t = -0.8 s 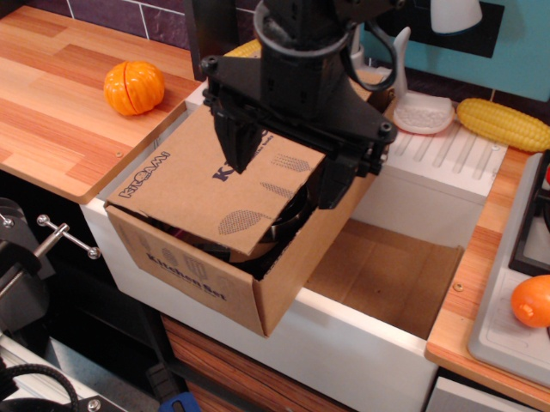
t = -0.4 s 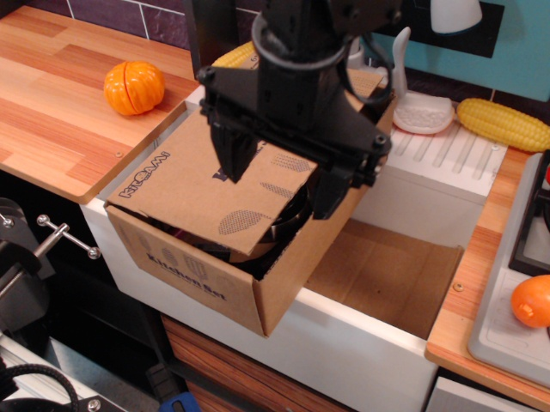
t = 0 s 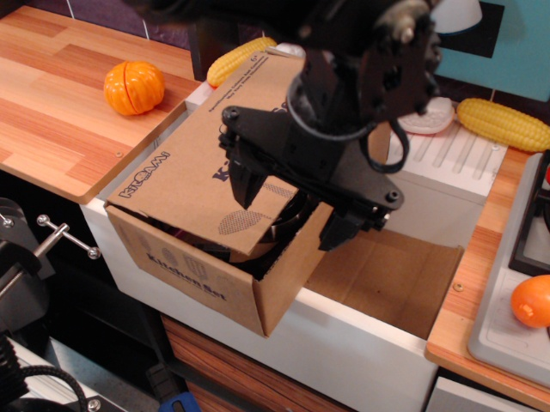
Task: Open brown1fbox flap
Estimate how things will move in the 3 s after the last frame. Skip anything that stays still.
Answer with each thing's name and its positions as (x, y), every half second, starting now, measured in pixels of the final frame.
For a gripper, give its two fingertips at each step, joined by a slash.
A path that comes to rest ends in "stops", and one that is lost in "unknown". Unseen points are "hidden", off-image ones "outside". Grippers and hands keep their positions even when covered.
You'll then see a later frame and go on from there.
brown cardboard box flap: (253, 143) (253, 143) (253, 143) (252, 141) (250, 138) (223, 108) (180, 73)
black robot gripper: (243, 208)/(324, 249) (230, 207)/(304, 251) (217, 207)/(285, 254) (207, 197)/(268, 250) (198, 179)/(253, 241) (160, 100)/(211, 171) (95, 10)/(110, 130)

